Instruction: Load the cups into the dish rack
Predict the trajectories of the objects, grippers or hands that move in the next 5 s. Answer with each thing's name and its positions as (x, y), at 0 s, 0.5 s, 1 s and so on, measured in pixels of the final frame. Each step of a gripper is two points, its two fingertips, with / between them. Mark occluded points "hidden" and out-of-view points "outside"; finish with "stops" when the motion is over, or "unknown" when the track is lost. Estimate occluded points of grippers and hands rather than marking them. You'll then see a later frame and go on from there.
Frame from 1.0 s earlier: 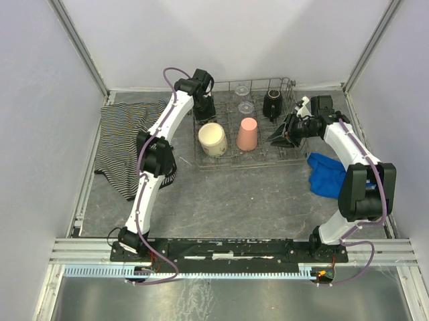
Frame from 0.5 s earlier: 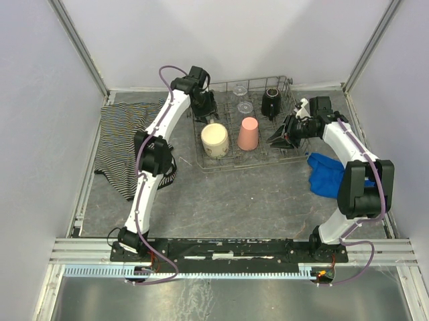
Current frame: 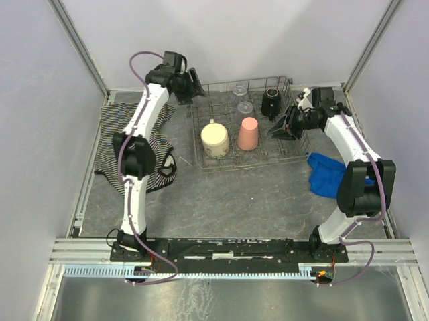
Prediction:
wire dish rack: (248, 124) (248, 124) (248, 124) (249, 124) (247, 124) (244, 123) (241, 121) stops
cream mug: (214, 140) (214, 140) (214, 140) (214, 139) (211, 135) (210, 135) (207, 133) stops
pink cup: (248, 134) (248, 134) (248, 134) (247, 134) (245, 134) (243, 133) (241, 131) stops
robot's left gripper: (193, 102)/(206, 95) (173, 107)/(185, 99) (167, 134)/(178, 128) (176, 154)/(187, 149) (177, 146)/(188, 141) (178, 144)/(189, 139) (176, 135)/(187, 129) (172, 139)/(183, 133) (158, 134)/(174, 125) (134, 125)/(152, 112) (132, 163)/(153, 157)
robot's right gripper: (269, 132)/(273, 136) (303, 122)/(303, 122) (315, 133)/(315, 133) (313, 147)/(313, 147) (304, 150)/(304, 150) (304, 140)/(304, 140) (301, 140)/(301, 140) (299, 140)/(299, 140) (298, 136)/(306, 139) (302, 133)/(326, 141) (308, 130)/(332, 139)

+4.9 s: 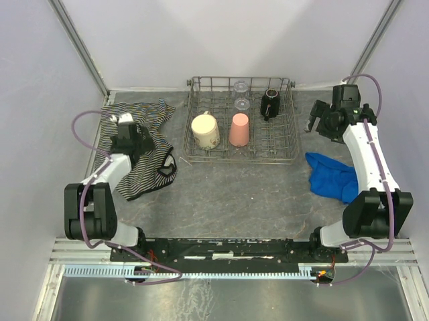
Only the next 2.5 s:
robot's left gripper: (129, 152)/(150, 144) (136, 167)/(156, 163) (138, 156)/(158, 154) stops
robot's right gripper: (308, 130)/(332, 139) (306, 149)/(329, 155) (300, 161)/(321, 165) (300, 157)/(322, 160) (301, 154)/(323, 158) unknown

